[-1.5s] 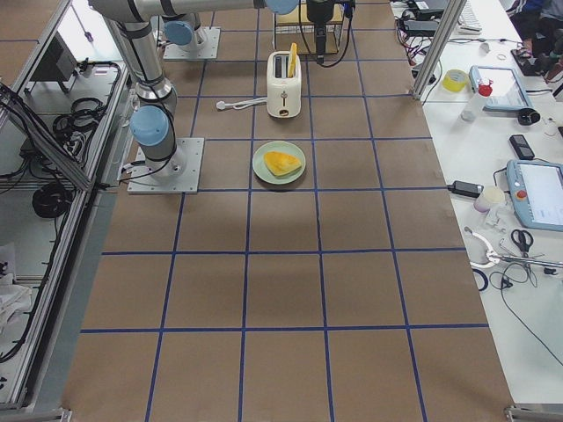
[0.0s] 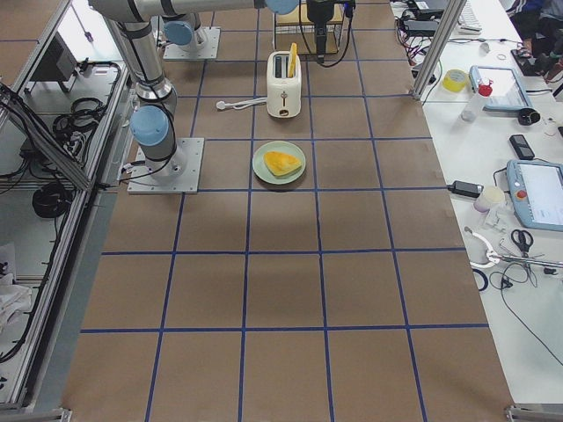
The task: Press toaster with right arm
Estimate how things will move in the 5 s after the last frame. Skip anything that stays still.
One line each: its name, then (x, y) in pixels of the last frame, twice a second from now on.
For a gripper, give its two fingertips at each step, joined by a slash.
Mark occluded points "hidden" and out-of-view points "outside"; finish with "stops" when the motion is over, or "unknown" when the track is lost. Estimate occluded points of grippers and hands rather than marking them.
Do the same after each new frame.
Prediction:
black robot gripper: (320, 63)/(320, 62) (319, 62)/(319, 60) (318, 61)/(318, 59) (317, 60)/(317, 58) (311, 66)/(311, 64) (304, 72)/(304, 70) (298, 81)/(298, 78) (294, 102)/(294, 99) (291, 101)/(291, 99) (289, 101)/(288, 99) (287, 100)/(285, 99)

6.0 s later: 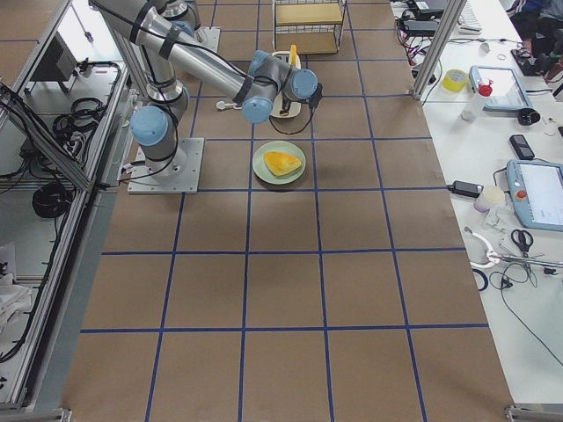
black robot gripper: (285, 103)/(283, 101) (285, 105)/(283, 104) (285, 108)/(283, 106) (285, 110)/(283, 108) (285, 110)/(283, 108) (286, 112)/(285, 110) (291, 115)/(291, 112) (303, 108)/(303, 106) (312, 86)/(312, 83) (315, 72)/(315, 70) (315, 66)/(315, 64)

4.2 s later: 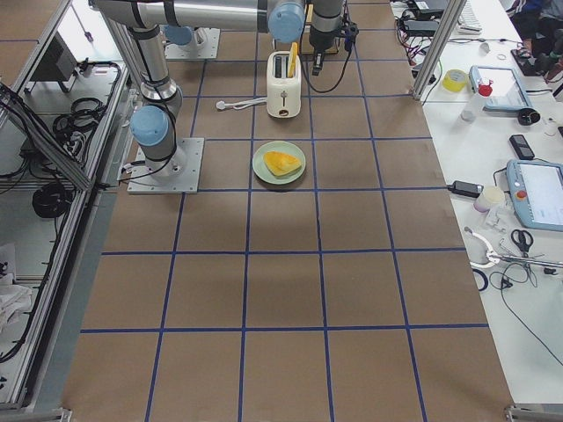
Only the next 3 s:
black robot gripper: (316, 76)/(316, 73) (315, 69)/(315, 67) (315, 63)/(315, 61) (314, 57)/(314, 56) (315, 60)/(315, 58) (316, 62)/(316, 60) (317, 64)/(317, 62)

